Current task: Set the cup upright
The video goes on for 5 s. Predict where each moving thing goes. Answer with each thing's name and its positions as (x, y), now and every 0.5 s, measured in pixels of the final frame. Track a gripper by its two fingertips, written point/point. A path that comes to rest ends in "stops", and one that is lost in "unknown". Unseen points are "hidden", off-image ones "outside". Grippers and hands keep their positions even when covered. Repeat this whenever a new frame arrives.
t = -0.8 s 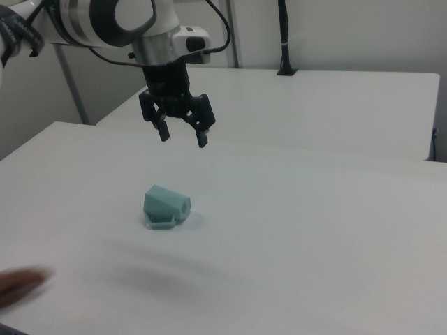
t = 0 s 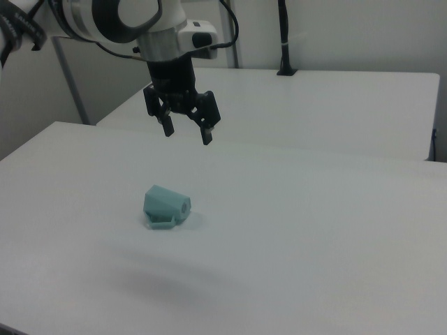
teal cup with handle: (167, 207) (167, 207) (167, 207) (167, 207) (167, 207) (167, 207) (167, 207) (167, 207) (167, 207) (167, 207) (165, 197)
gripper: (206, 141)/(171, 134) (193, 144)/(160, 137) (162, 144)/(136, 145) (142, 147)/(125, 158) (132, 155)/(123, 173) (124, 166)/(116, 186) (136, 172)/(129, 193) (159, 176)/(152, 196) (164, 192)/(161, 203) (166, 193)/(164, 201) (166, 193)/(166, 196)

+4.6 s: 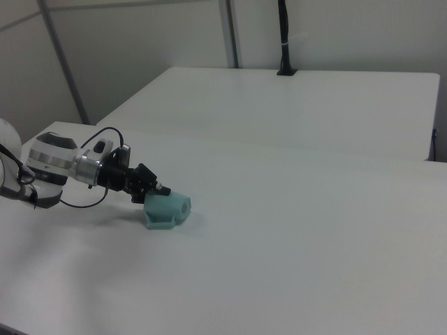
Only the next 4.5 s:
teal cup with handle: (167, 207) (164, 195) (162, 182) (162, 178) (172, 200) (180, 214) (183, 218) stops
gripper: (166, 194)/(165, 197) (166, 193)/(166, 196) (169, 176)/(168, 177) (171, 177)/(169, 177) (183, 199)/(181, 198) (193, 225)/(190, 223) (196, 225)/(194, 224) (199, 227)/(195, 223) (203, 214)/(183, 198) (186, 150)/(160, 137)

